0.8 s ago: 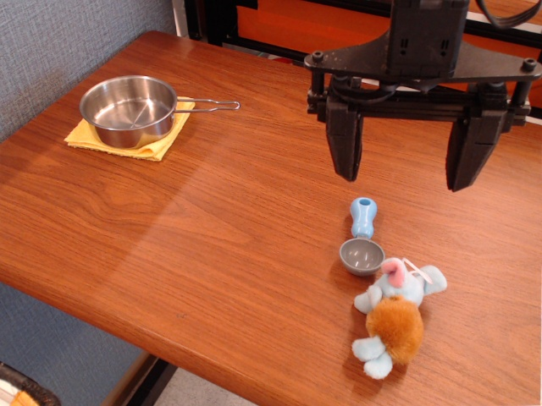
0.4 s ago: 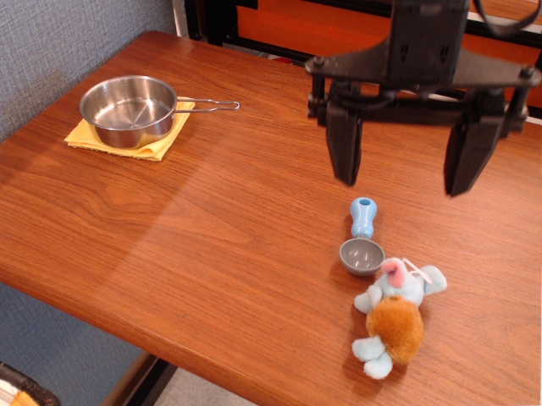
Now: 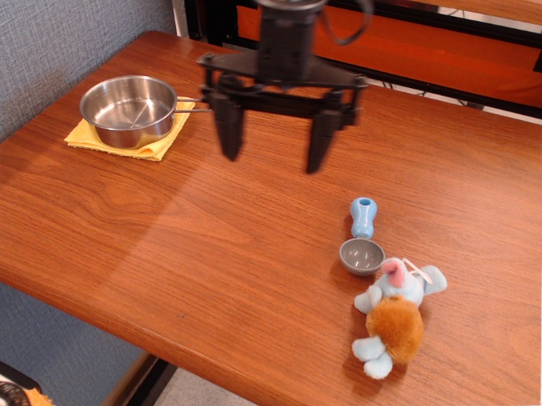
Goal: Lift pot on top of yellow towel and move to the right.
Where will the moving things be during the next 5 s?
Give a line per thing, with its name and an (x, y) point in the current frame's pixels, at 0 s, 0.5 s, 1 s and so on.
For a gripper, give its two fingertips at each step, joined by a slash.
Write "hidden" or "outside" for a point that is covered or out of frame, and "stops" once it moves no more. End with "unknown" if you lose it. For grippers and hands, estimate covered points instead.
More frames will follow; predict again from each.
steel pot with wire handle: (132, 112) (132, 112) (132, 112) (132, 112) (132, 112) (132, 112) (129, 109) (127, 88) (170, 80) (276, 96) (365, 128)
black robot gripper: (231, 159)/(312, 173) (143, 123)/(202, 136) (115, 104)/(162, 121) (120, 103)/(162, 122) (139, 118)/(179, 138) (152, 125)/(177, 143) (153, 123)/(165, 134) (152, 106)/(161, 114) (204, 102)/(212, 111) (307, 123)/(316, 132) (388, 157)/(397, 167)

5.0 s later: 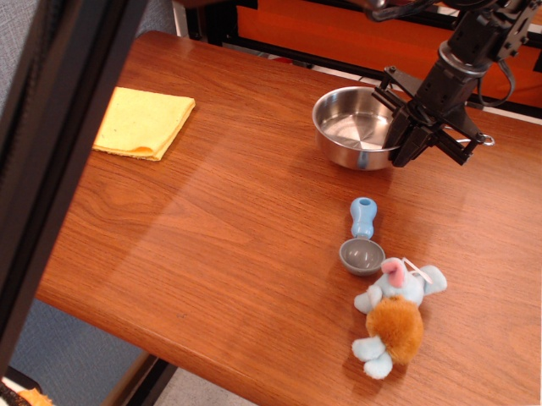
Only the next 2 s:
steel pot with wire handle: (365, 128) (353, 148) (350, 153) stops
black robot gripper: (388, 157)/(397, 167) (375, 173)/(388, 183) (364, 174)/(390, 191) (296, 170)/(341, 175) (228, 165)/(291, 159)

